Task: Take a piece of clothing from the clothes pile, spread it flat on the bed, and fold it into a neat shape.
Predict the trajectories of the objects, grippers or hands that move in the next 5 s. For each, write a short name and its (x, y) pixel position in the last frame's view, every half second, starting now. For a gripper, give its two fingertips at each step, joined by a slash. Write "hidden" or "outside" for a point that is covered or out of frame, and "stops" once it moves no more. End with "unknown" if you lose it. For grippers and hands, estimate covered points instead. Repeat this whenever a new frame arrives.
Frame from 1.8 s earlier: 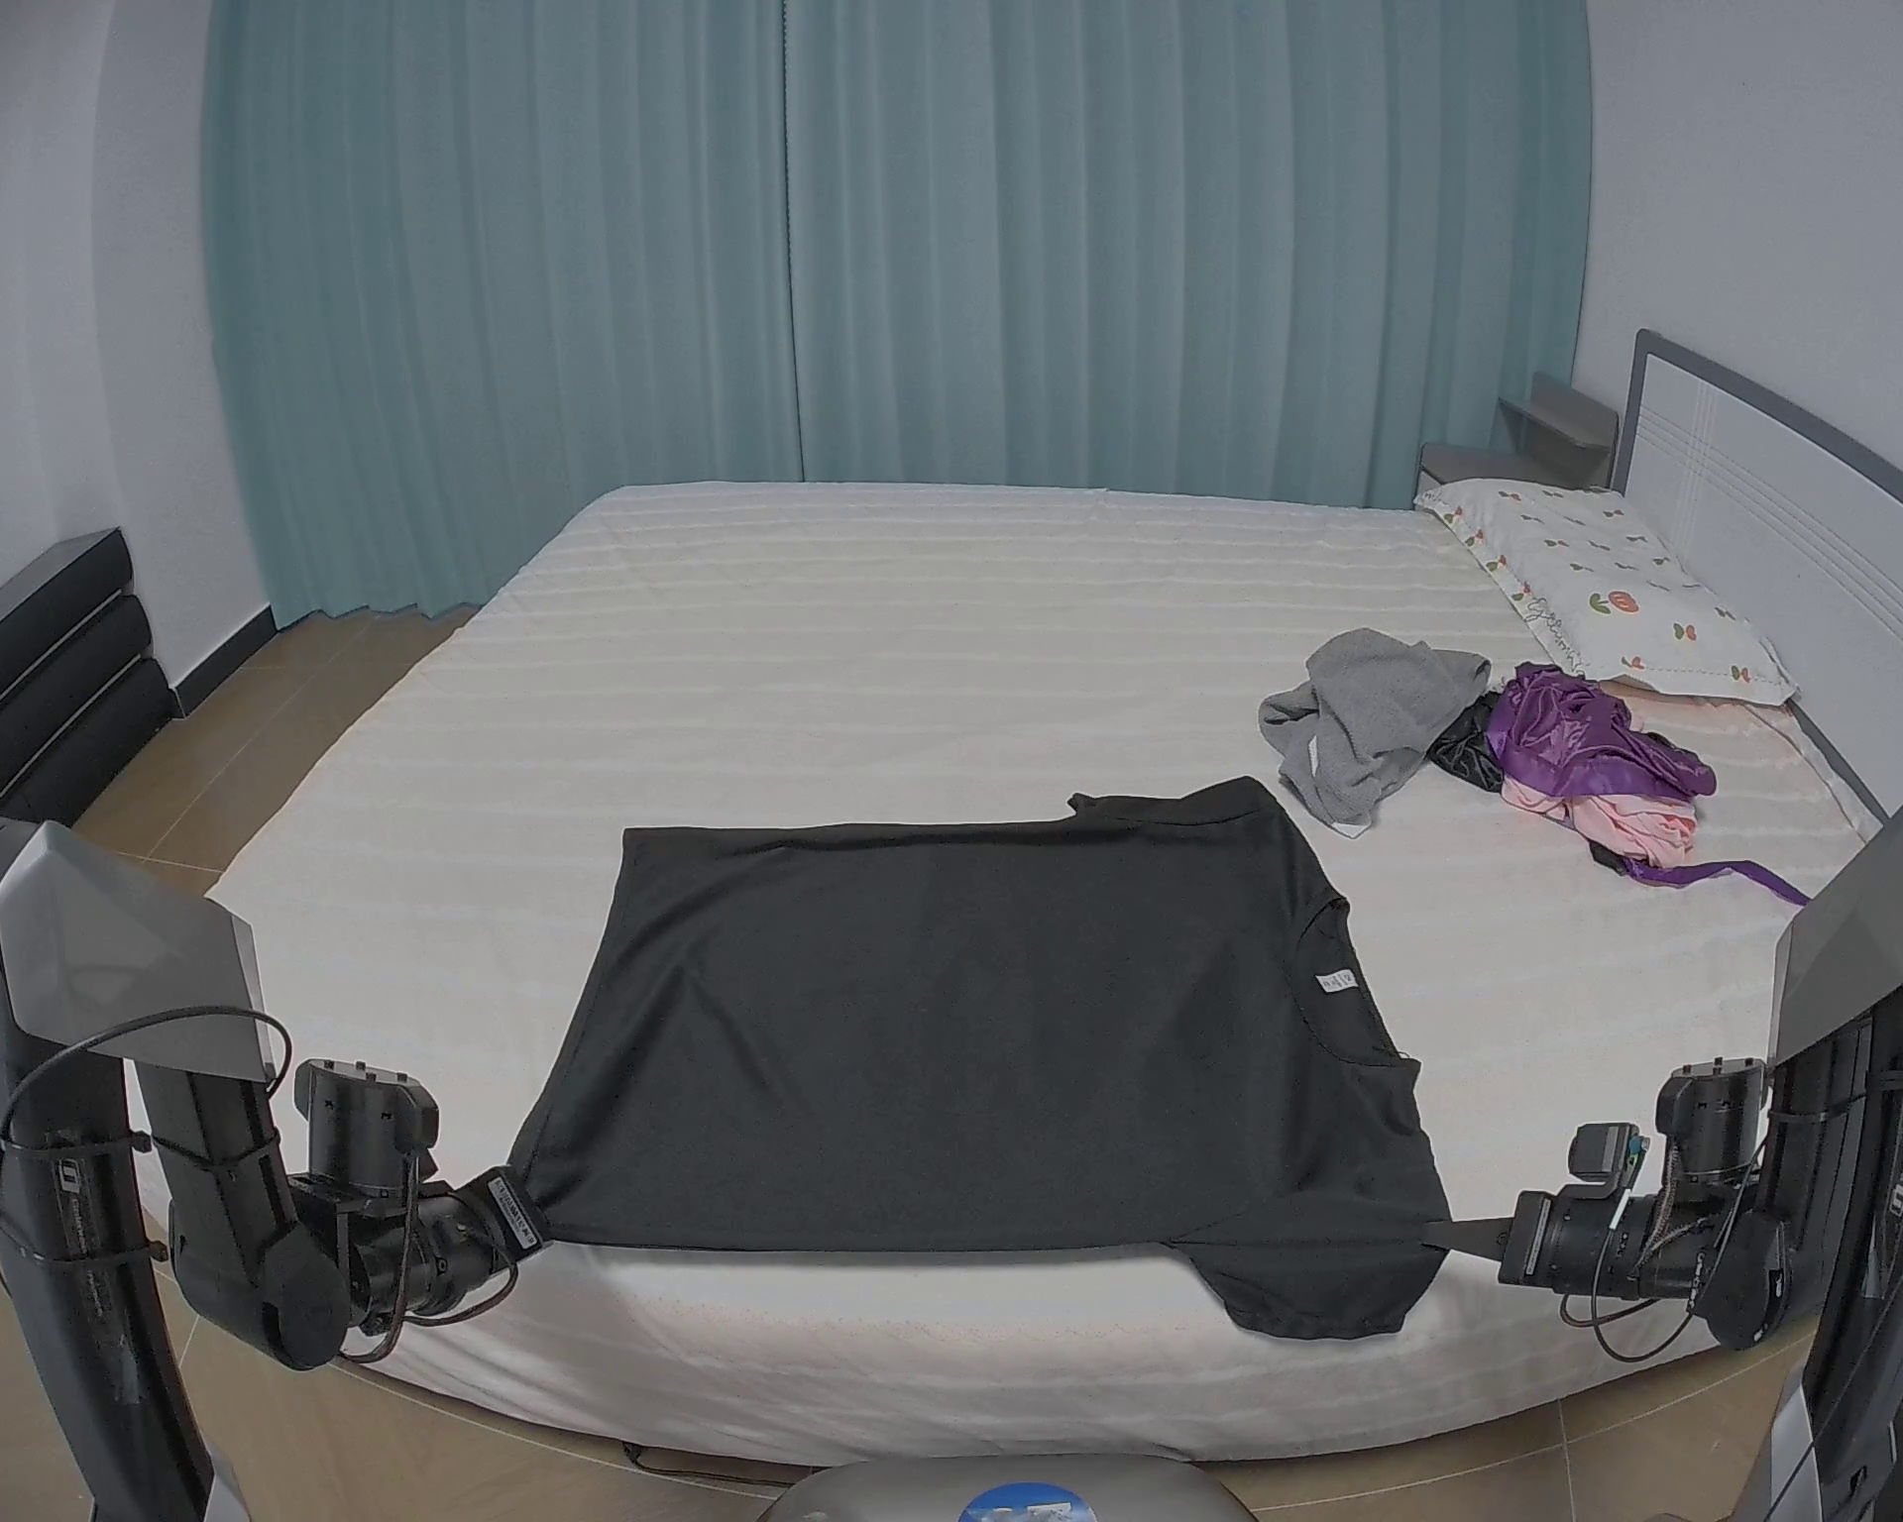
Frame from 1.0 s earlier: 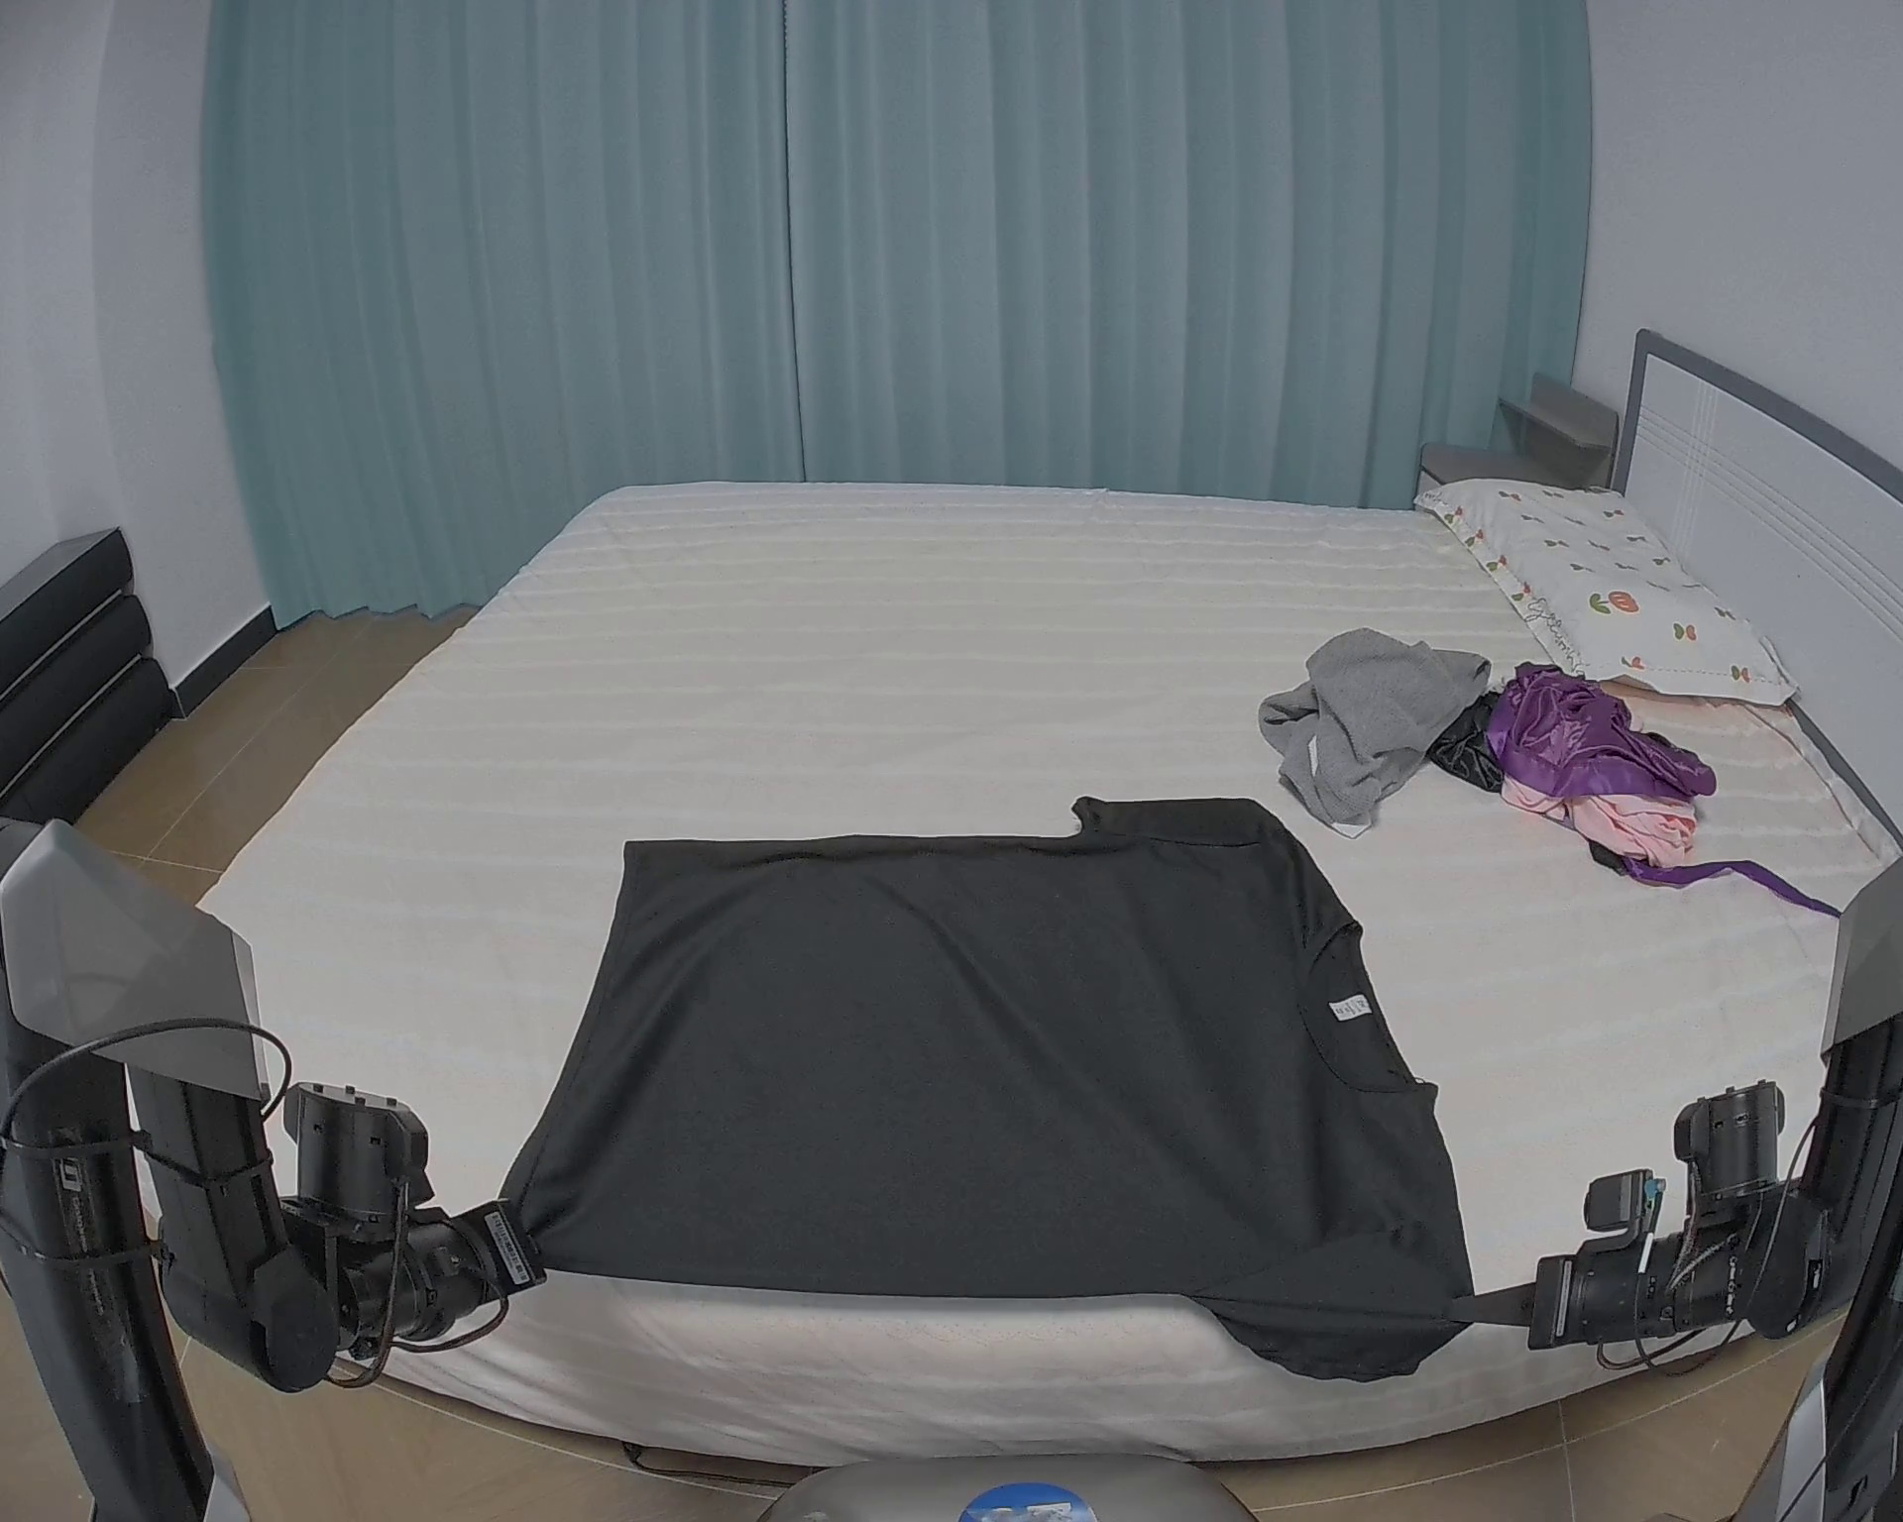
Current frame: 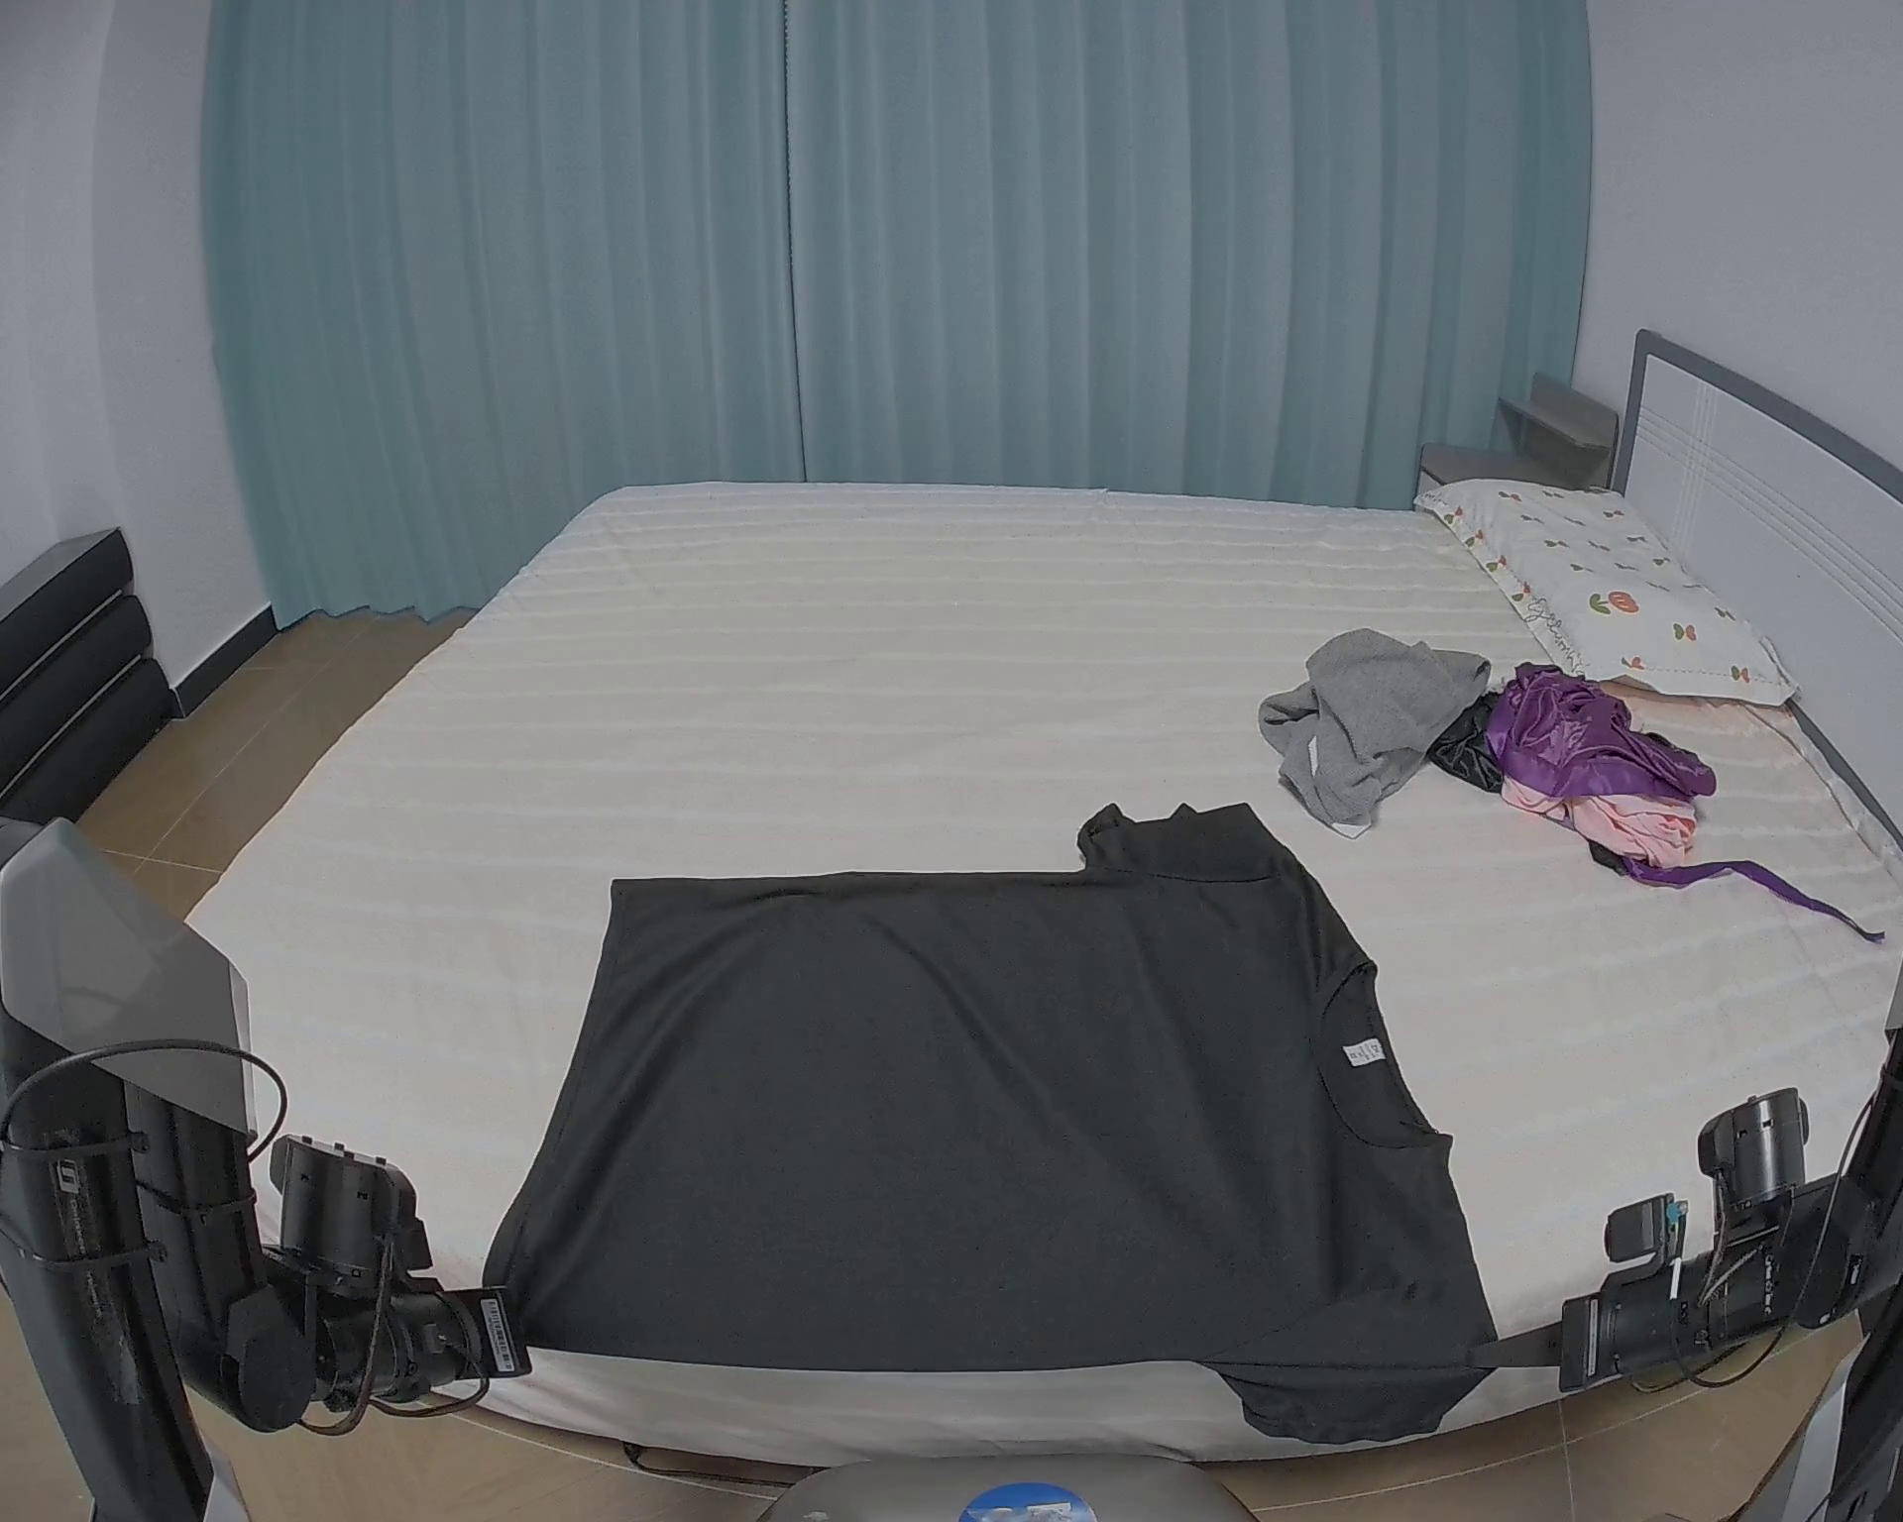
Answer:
black T-shirt: (1011, 1124) (1008, 1150) (1010, 1132) (1006, 1100) (1002, 1085) (996, 1079) stops
robot's left gripper: (503, 1327)/(512, 1327) (486, 1375)/(495, 1375) (483, 1312)/(493, 1311) (488, 1157)/(496, 1154) (474, 1170)/(482, 1167) (498, 1130)/(505, 1125) (519, 1099)/(527, 1095) (544, 1088)/(552, 1084) (568, 1087)/(575, 1081) (532, 1122)/(616, 1042) (510, 1115)/(585, 1018)
robot's right gripper: (1473, 1358)/(1477, 1357) (1480, 1383)/(1484, 1381) (1488, 1342)/(1492, 1341) (1484, 1192)/(1487, 1193) (1481, 1173)/(1484, 1174) (1468, 1119)/(1472, 1121) (1438, 1094)/(1442, 1095) (1416, 1081)/(1420, 1083) (1386, 1083)/(1390, 1085) (1355, 1073)/(1421, 1117) (1391, 1040)/(1441, 1112)

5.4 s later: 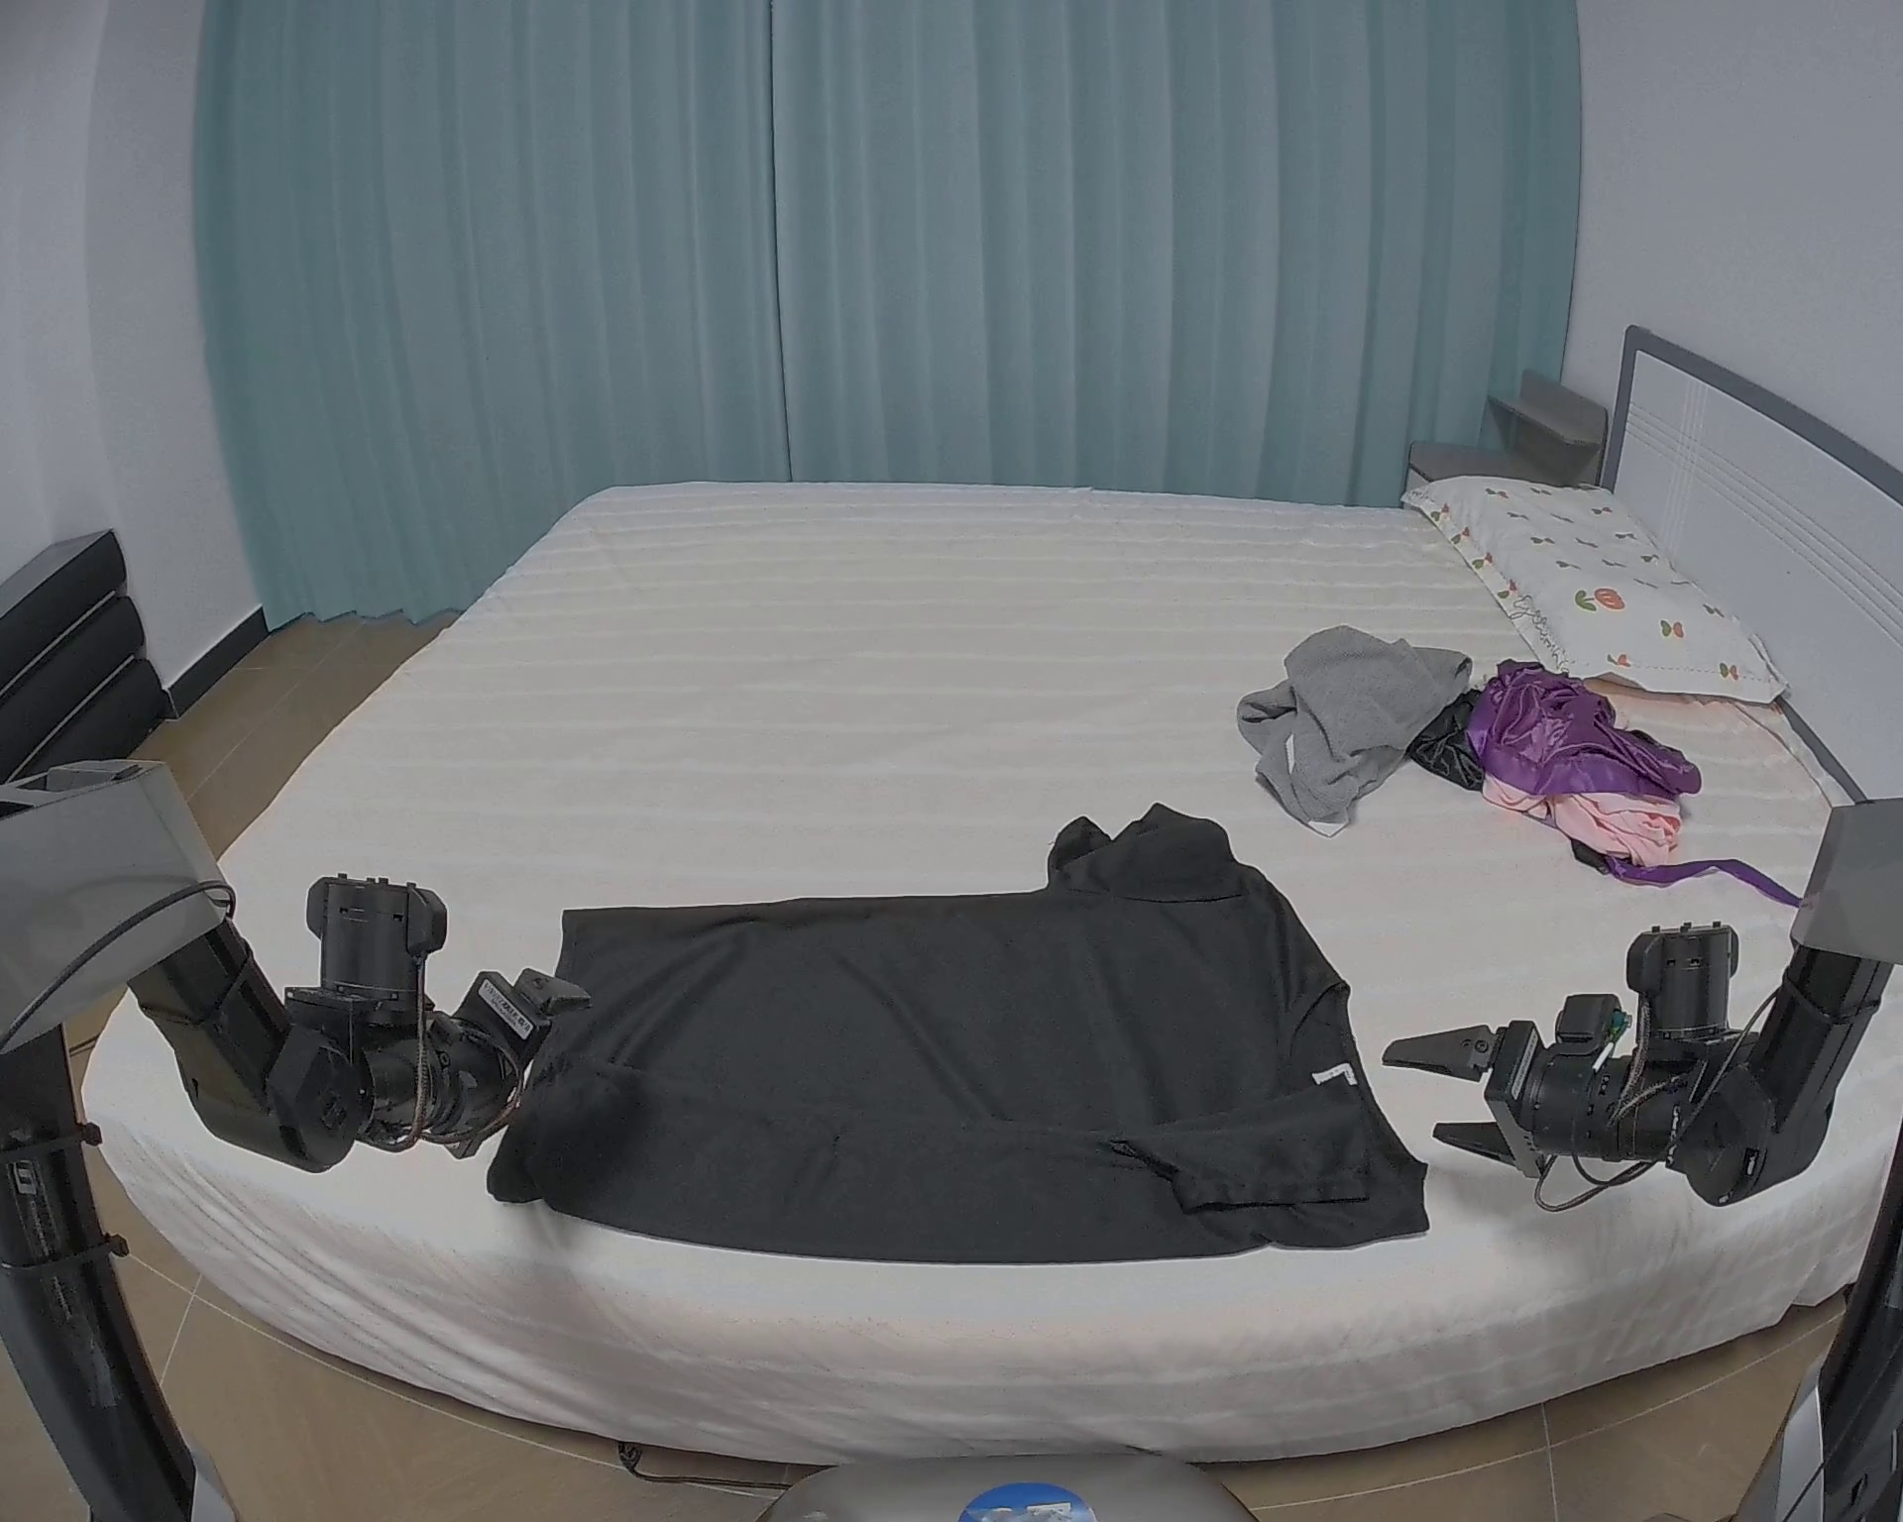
black T-shirt: (966, 1073) (963, 1118) (963, 1138) stops
robot's left gripper: (513, 1109)/(580, 1005) (516, 1100)/(581, 993) (503, 1102)/(567, 997) (505, 1108)/(570, 1005) (508, 1111)/(572, 1008) (503, 1098)/(570, 999) (507, 1107)/(585, 1023) (511, 1125)/(599, 1054) (525, 1117)/(530, 1113) (506, 1107)/(511, 1103) (498, 1127)/(590, 1068)
robot's right gripper: (1389, 1055)/(1438, 1129) (1380, 1073)/(1432, 1144) (1334, 1109)/(1401, 1146) (1295, 1164)/(1370, 1177) (1317, 1187)/(1370, 1188) (1357, 1180)/(1362, 1181) (1355, 1185)/(1359, 1185) (1352, 1186)/(1356, 1186) (1352, 1176)/(1356, 1176) (1355, 1148)/(1359, 1149) (1348, 1165)/(1352, 1166)

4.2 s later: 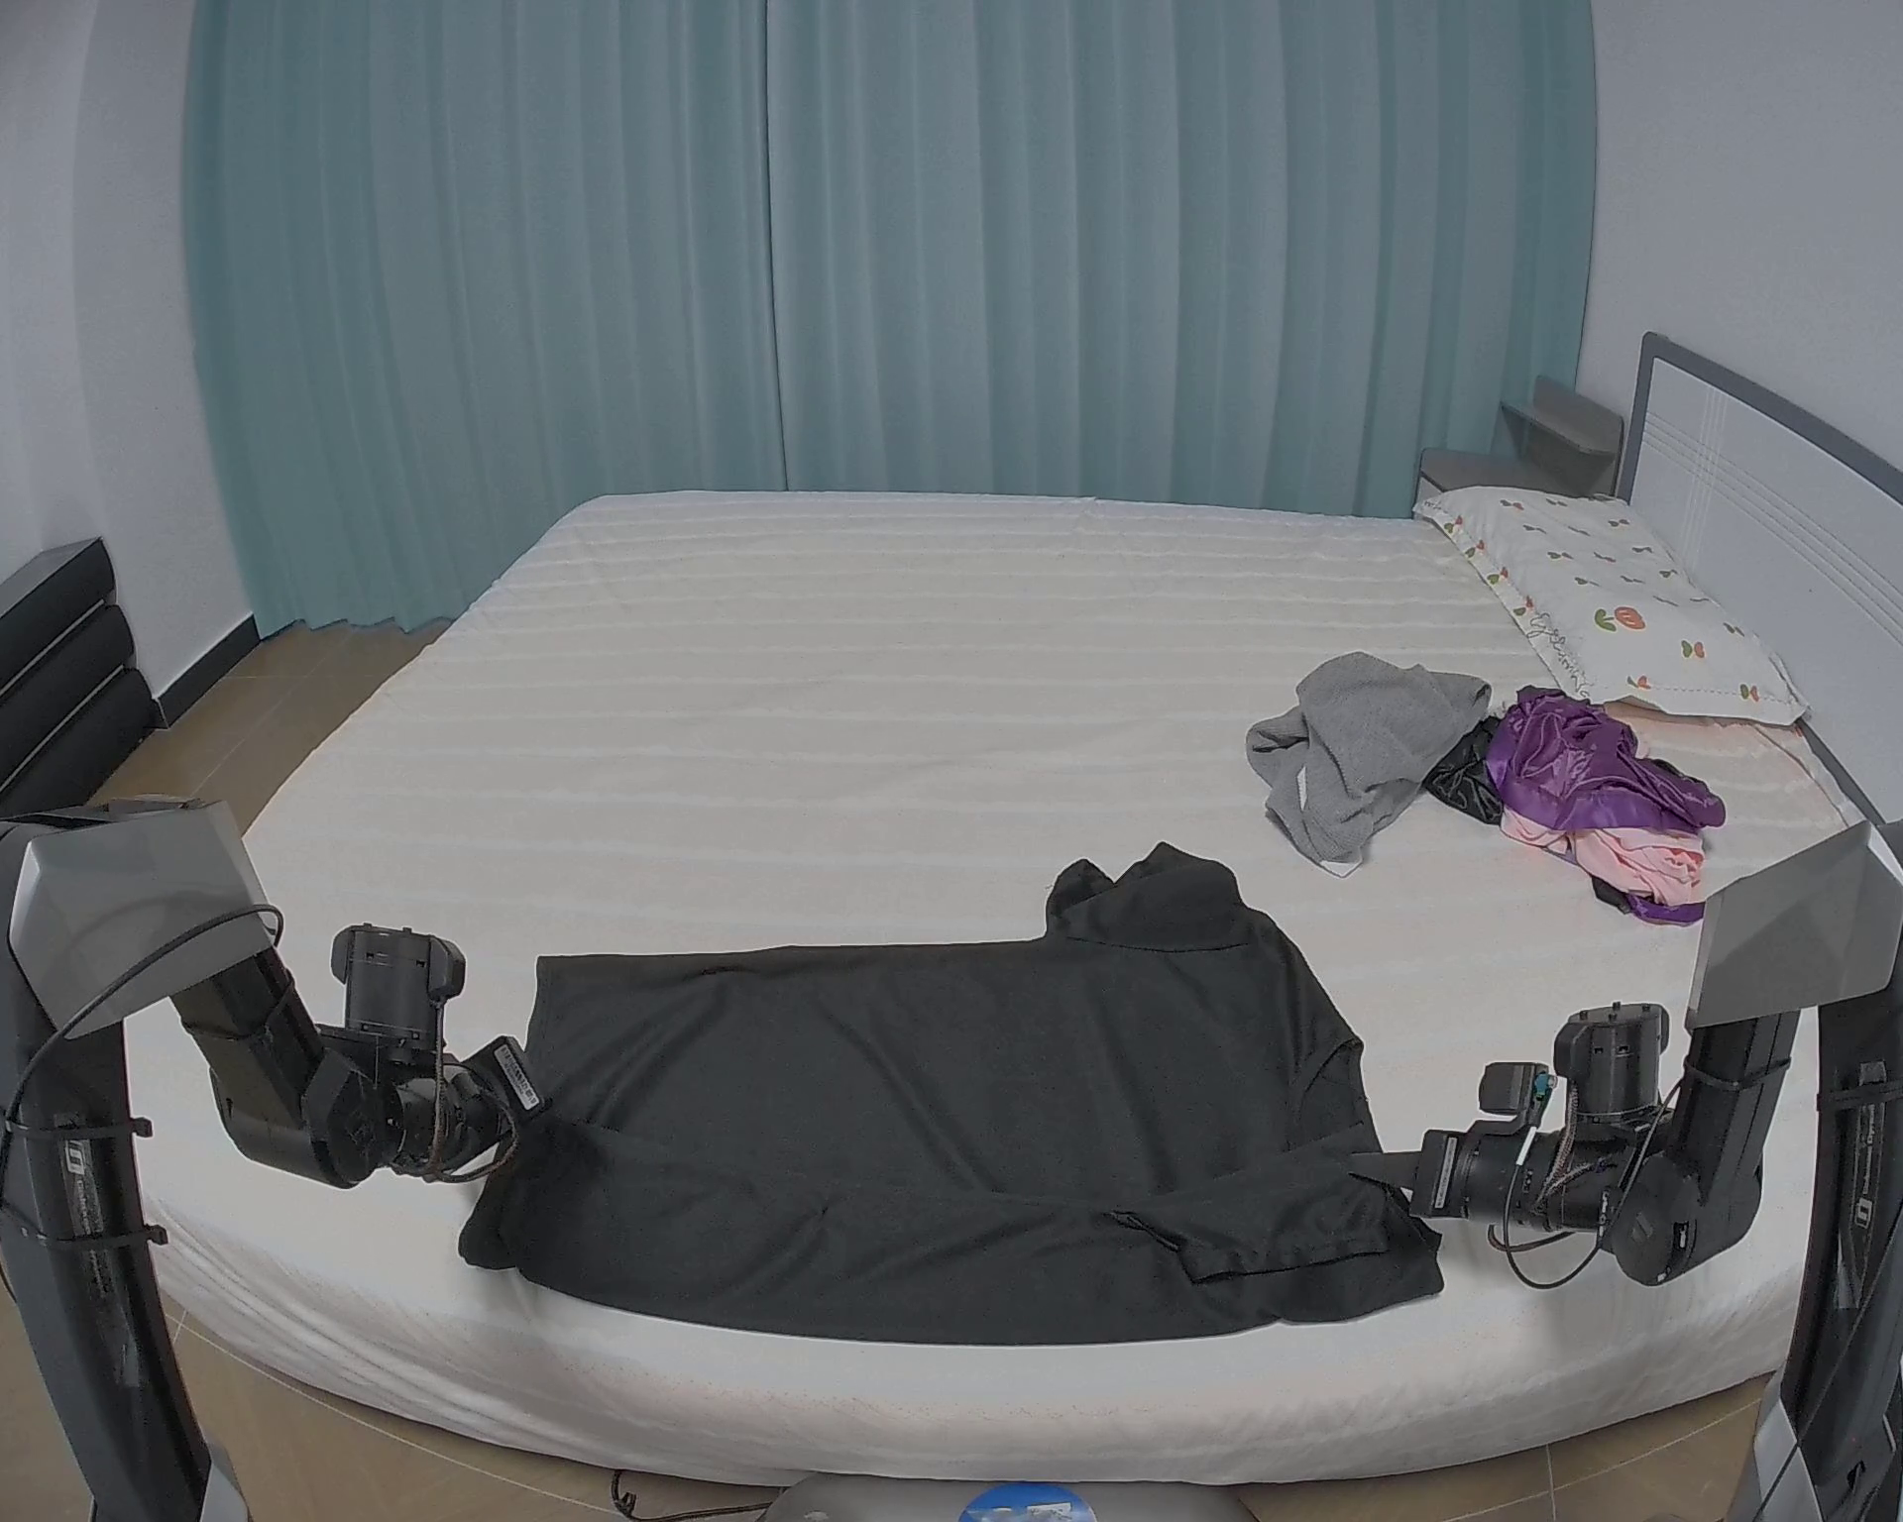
robot's left gripper: (517, 1110)/(523, 1107) (518, 1107)/(529, 1100) (504, 1131)/(597, 1072) (525, 1142)/(586, 1104) (528, 1130)/(533, 1126) (498, 1123)/(504, 1120) (480, 1124)/(485, 1121) (474, 1122)/(480, 1118) (486, 1144)/(496, 1137) (454, 1163)/(540, 1095) (459, 1062)/(530, 975)
robot's right gripper: (1354, 1163)/(1358, 1163) (1353, 1156)/(1357, 1156) (1344, 1171)/(1348, 1172) (1344, 1173)/(1347, 1173) (1345, 1171)/(1349, 1172) (1352, 1154)/(1355, 1155) (1356, 1138)/(1360, 1139) (1354, 1110)/(1358, 1111) (1342, 1134)/(1350, 1136) (1331, 1090)/(1390, 1135) (1364, 1044)/(1410, 1111)

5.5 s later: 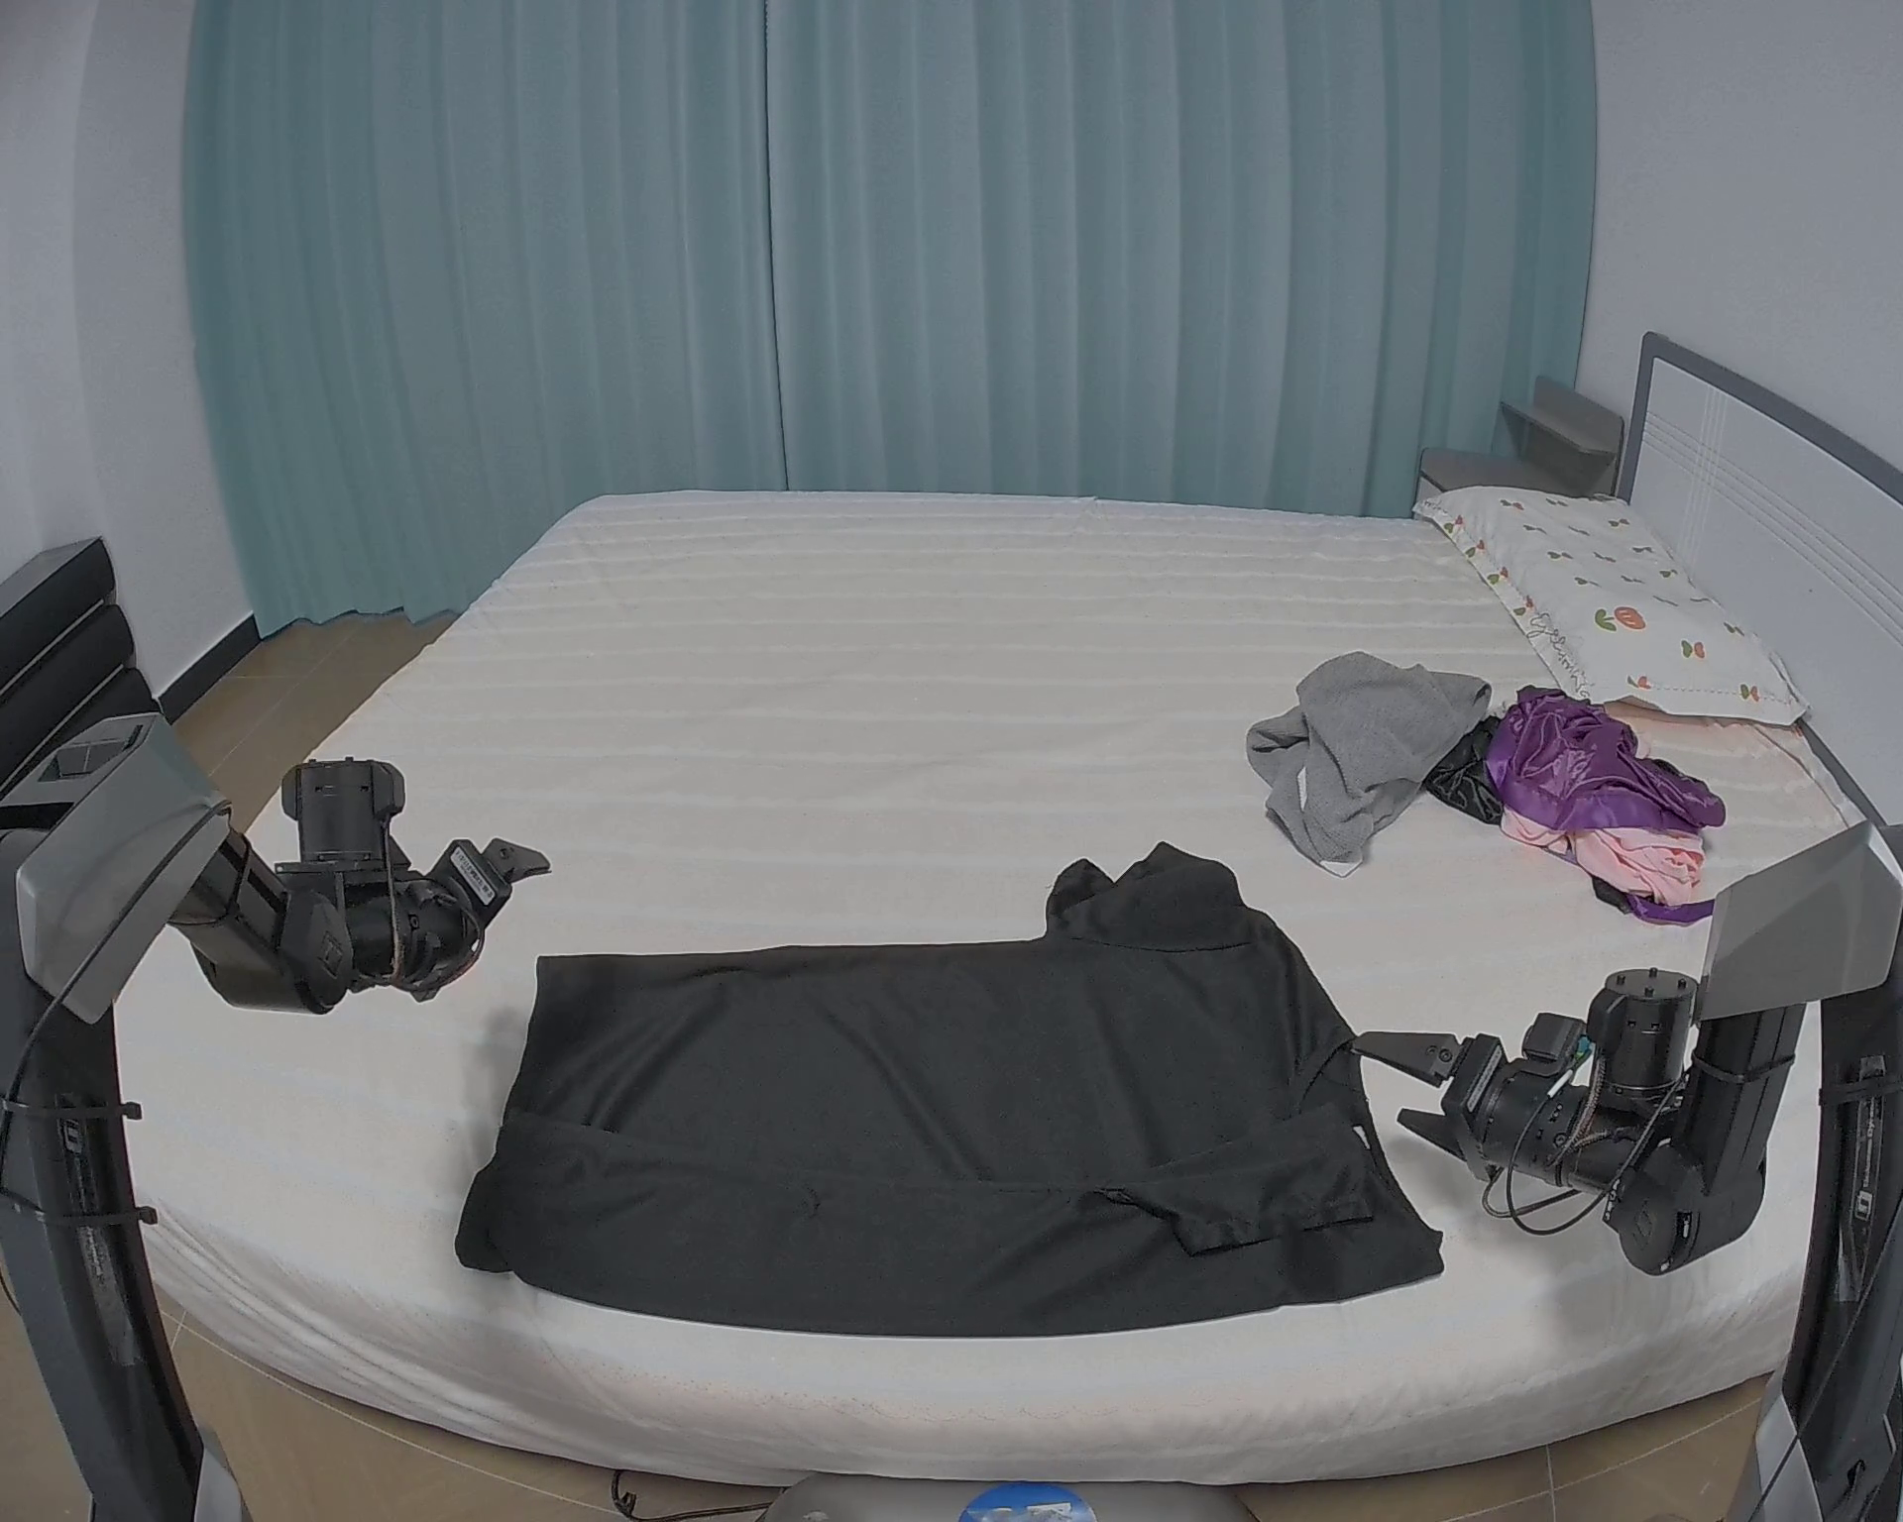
robot's left gripper: (473, 955)/(542, 869) (502, 936)/(568, 857) (533, 972)/(601, 897) (560, 961)/(579, 941) (559, 937)/(563, 933) (559, 938)/(562, 933) (559, 944)/(563, 940) (559, 945)/(562, 940) (544, 924)/(547, 919) (528, 911)/(531, 906) (521, 910)/(525, 905)
robot's right gripper: (1361, 1044)/(1403, 1115) (1357, 1053)/(1400, 1124) (1355, 1055)/(1398, 1126) (1356, 1049)/(1399, 1119) (1334, 973)/(1384, 1040) (1263, 874)/(1345, 925) (1227, 887)/(1313, 929) (1270, 911)/(1275, 914) (1281, 884)/(1286, 887) (1307, 864)/(1311, 866) (1315, 870)/(1320, 872)

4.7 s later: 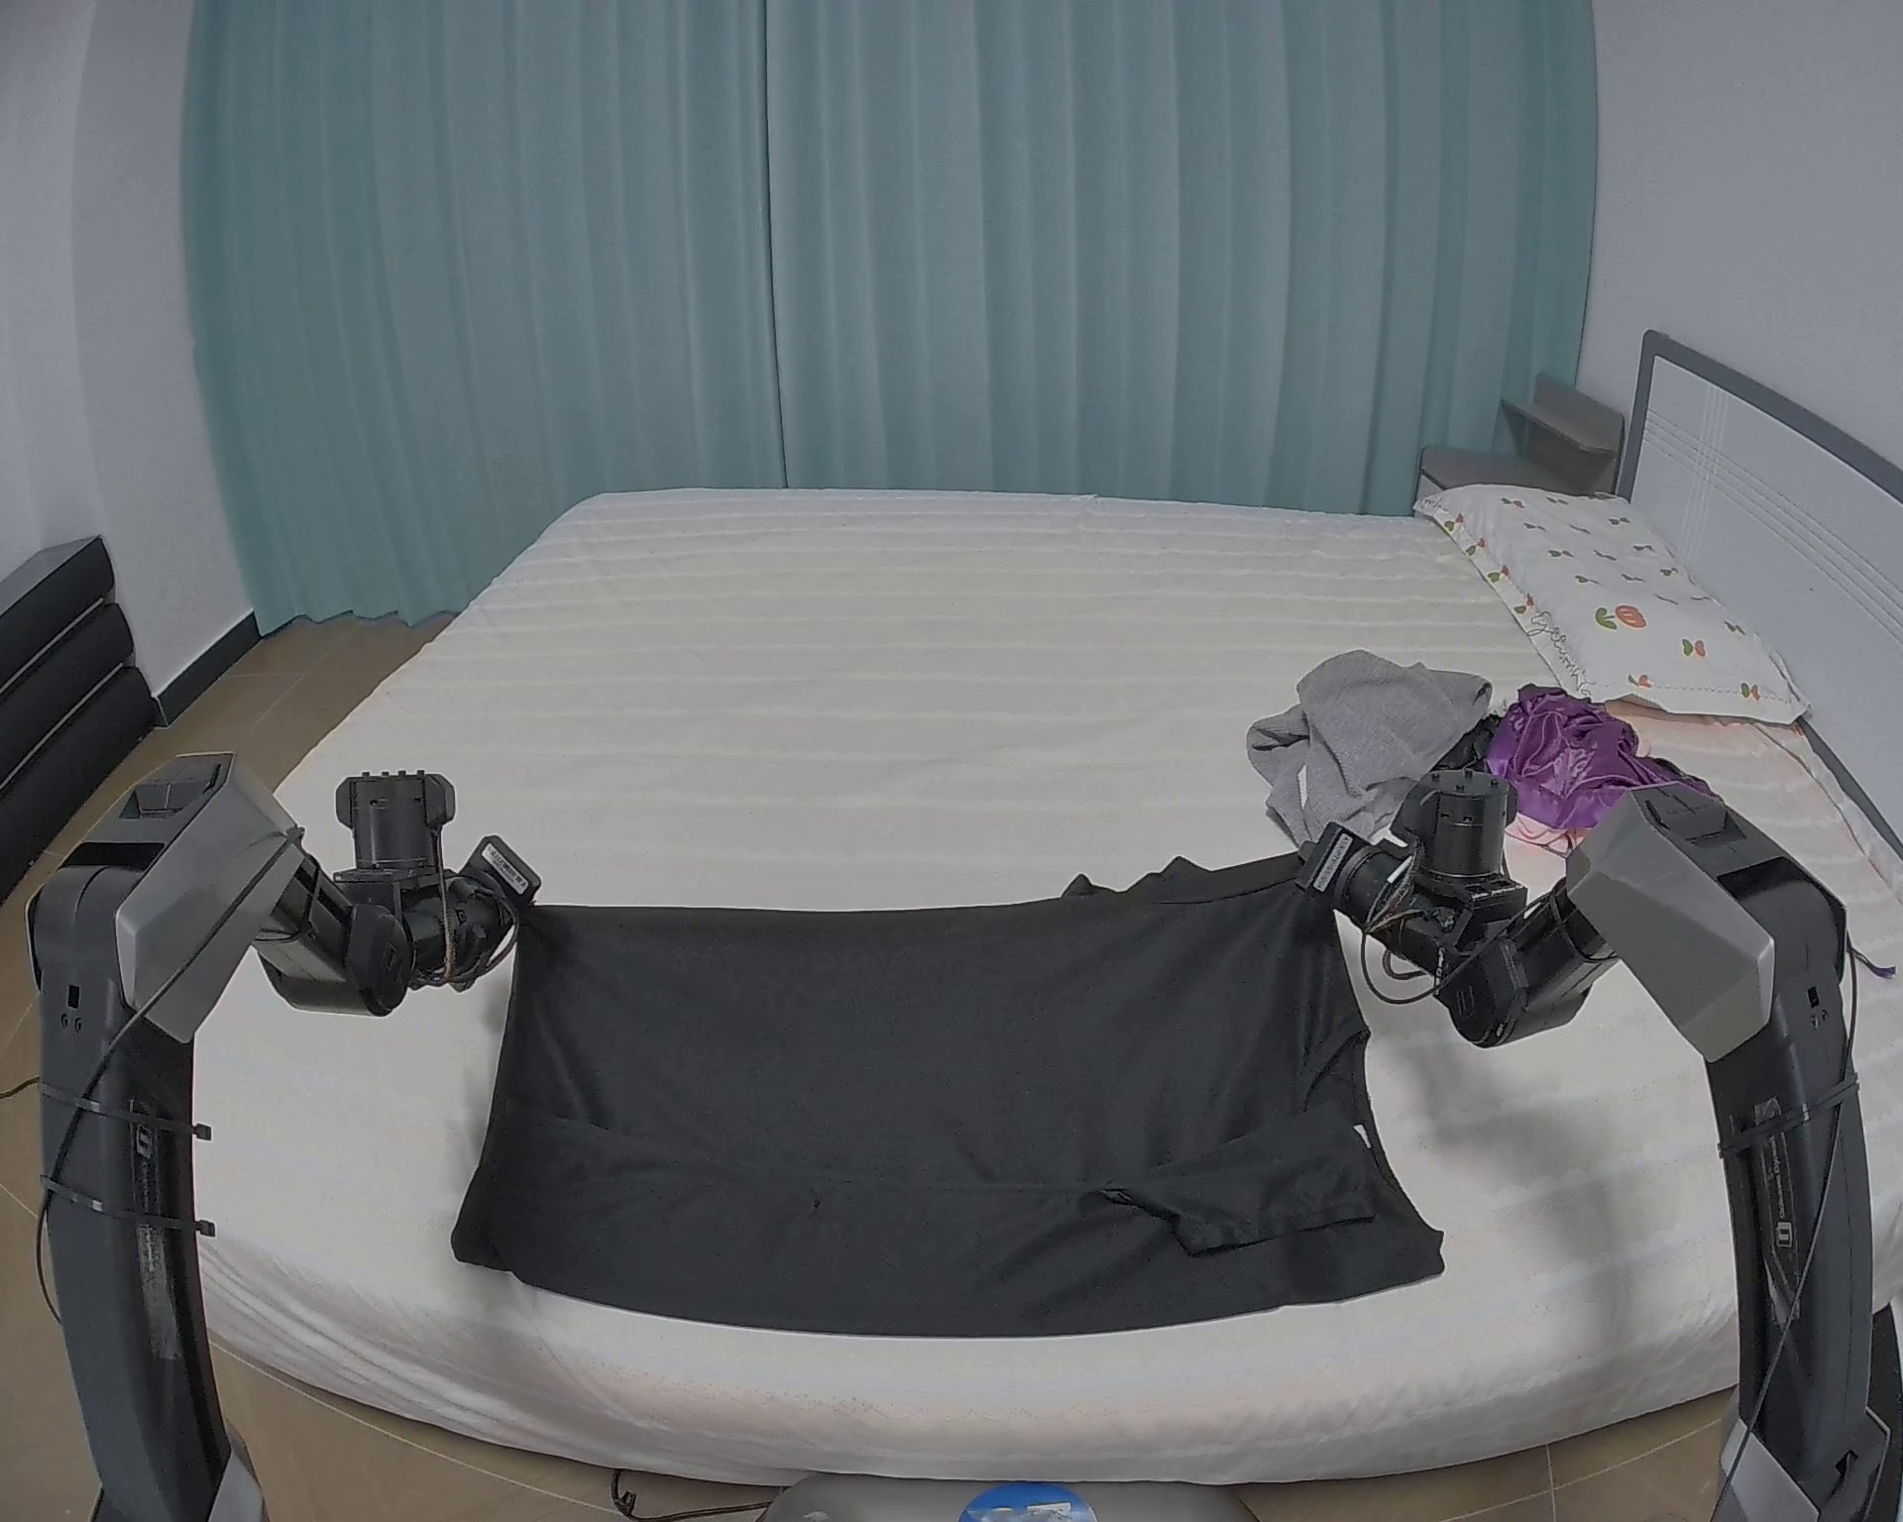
black T-shirt: (948, 1109) (954, 1126) (959, 1144) (960, 1157) (960, 1168) stops
robot's left gripper: (523, 904)/(526, 899) (518, 926)/(521, 921) (517, 961)/(522, 957) (506, 981)/(510, 977) (499, 1048)/(503, 1046) (493, 1099)/(498, 1098) (456, 1139)/(528, 1127) (453, 1116)/(543, 1070) (497, 1083)/(590, 1022) (538, 1063)/(563, 1047) (518, 1026)/(522, 1023)
robot's right gripper: (1312, 853)/(1316, 856) (1317, 892)/(1321, 895) (1316, 938)/(1321, 941) (1331, 948)/(1336, 951) (1336, 989)/(1341, 992) (1343, 1034)/(1347, 1036) (1323, 1094)/(1355, 1100) (1311, 1024)/(1388, 1076) (1330, 1003)/(1398, 1075) stops

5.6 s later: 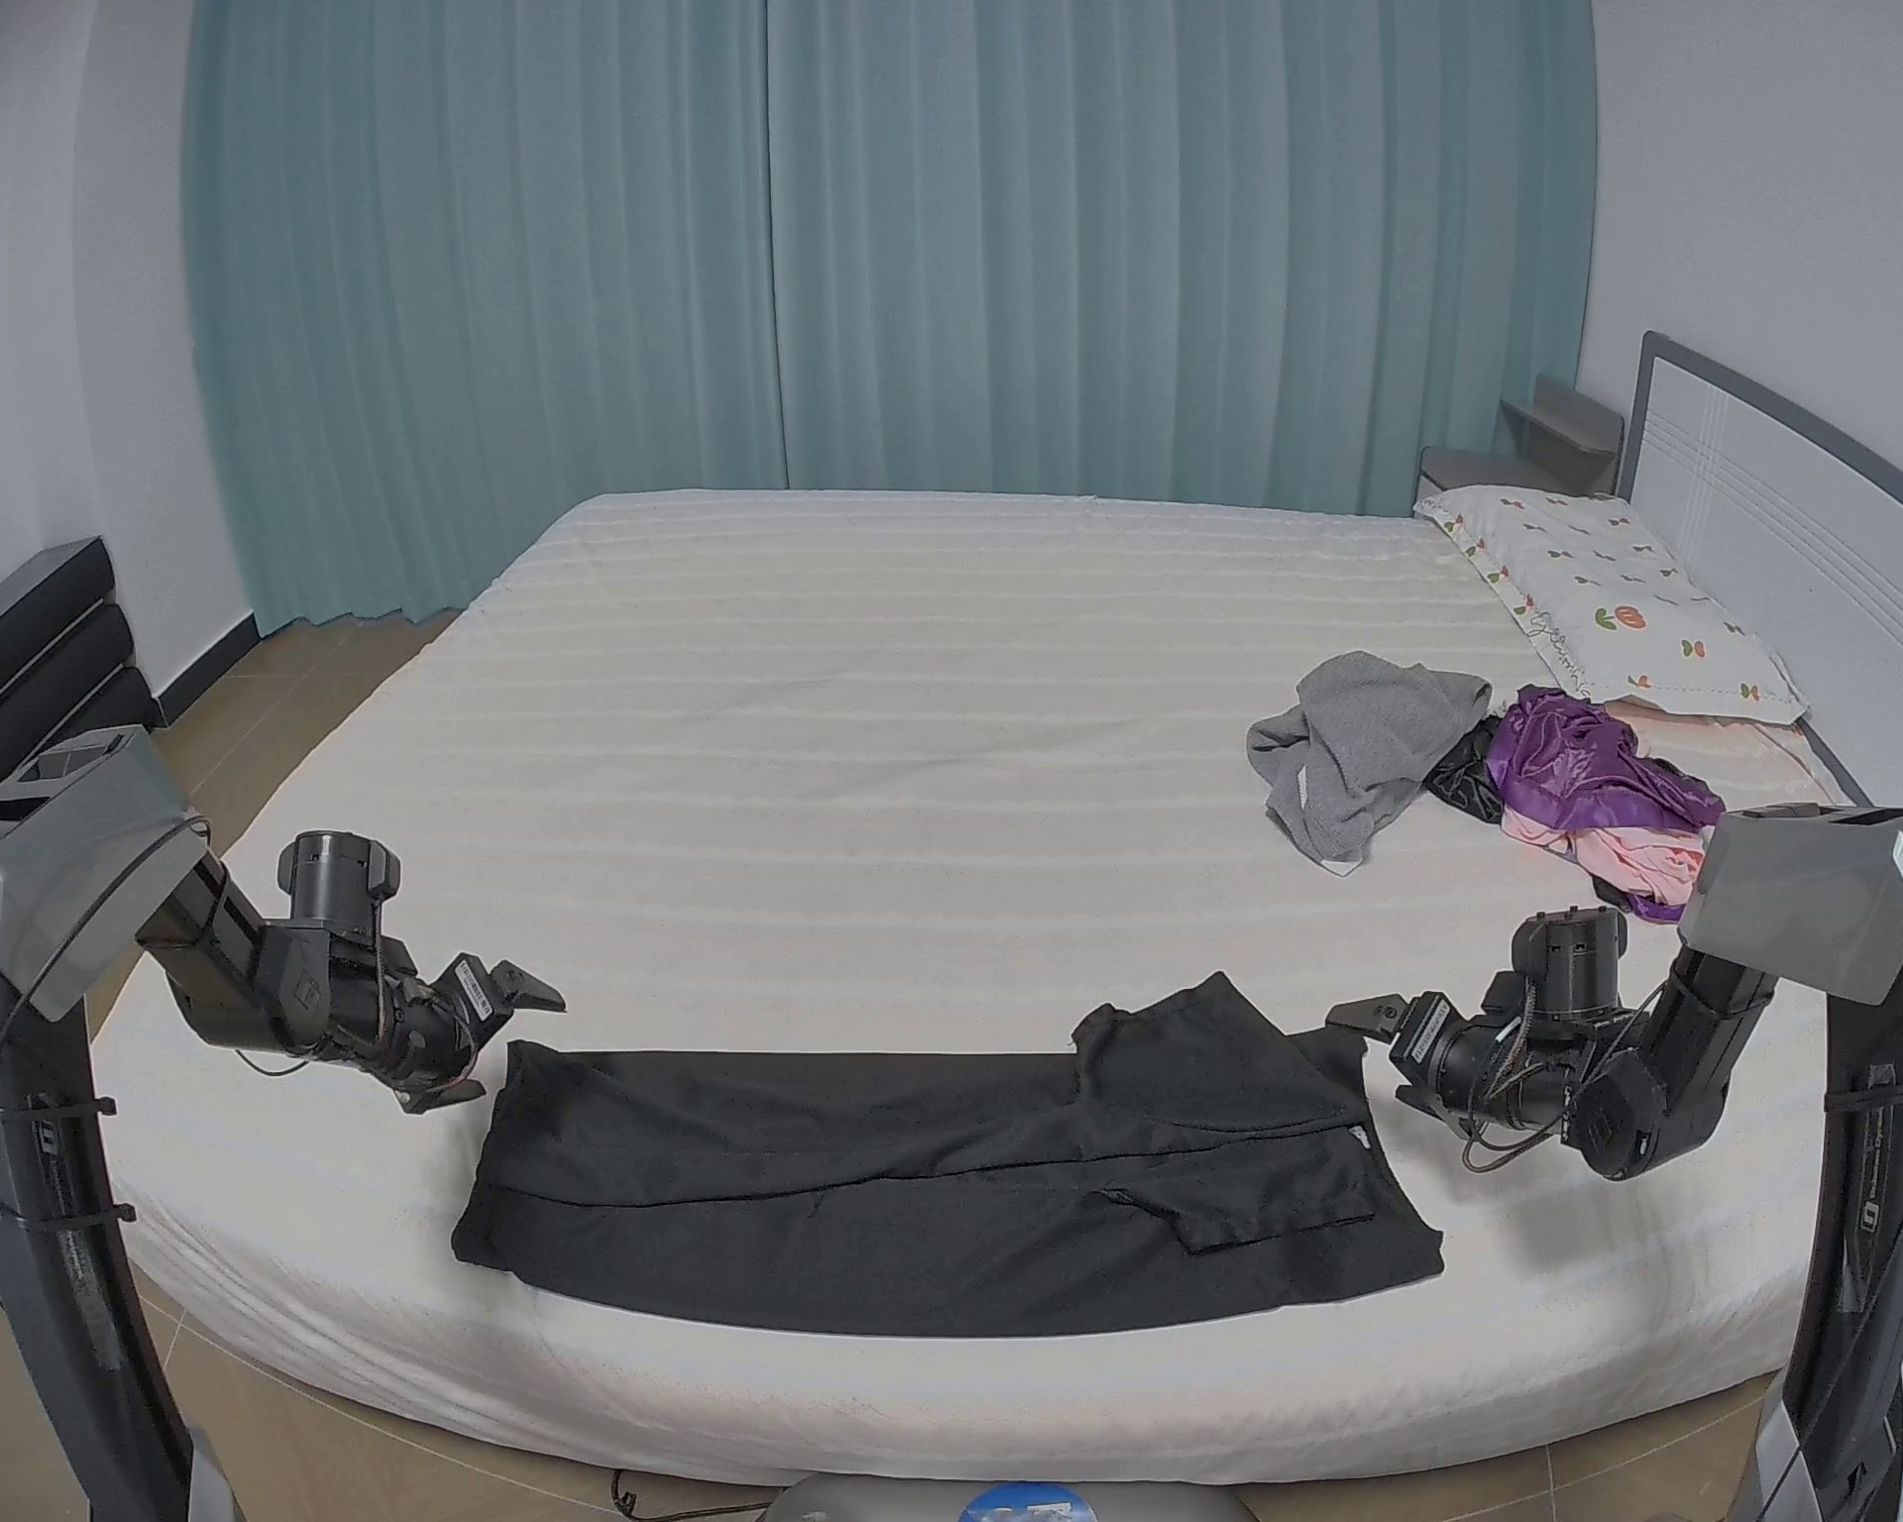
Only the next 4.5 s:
robot's left gripper: (485, 1088)/(563, 1008) (478, 1163)/(567, 1093) (482, 1184)/(568, 1121) (501, 1164)/(506, 1161) (467, 1175)/(539, 1128) (477, 1179)/(572, 1122) (506, 1170)/(532, 1155) (486, 1134)/(491, 1131) (475, 1103)/(480, 1099) (472, 1095)/(477, 1091)
robot's right gripper: (1333, 1020)/(1400, 1092) (1333, 1023)/(1400, 1097) (1334, 1030)/(1401, 1104) (1334, 1027)/(1402, 1100) (1324, 1042)/(1394, 1114) (1323, 1048)/(1393, 1120) (1323, 1053)/(1393, 1124) (1319, 1052)/(1390, 1123) (1282, 1065)/(1370, 1132) (1277, 1055)/(1368, 1120)

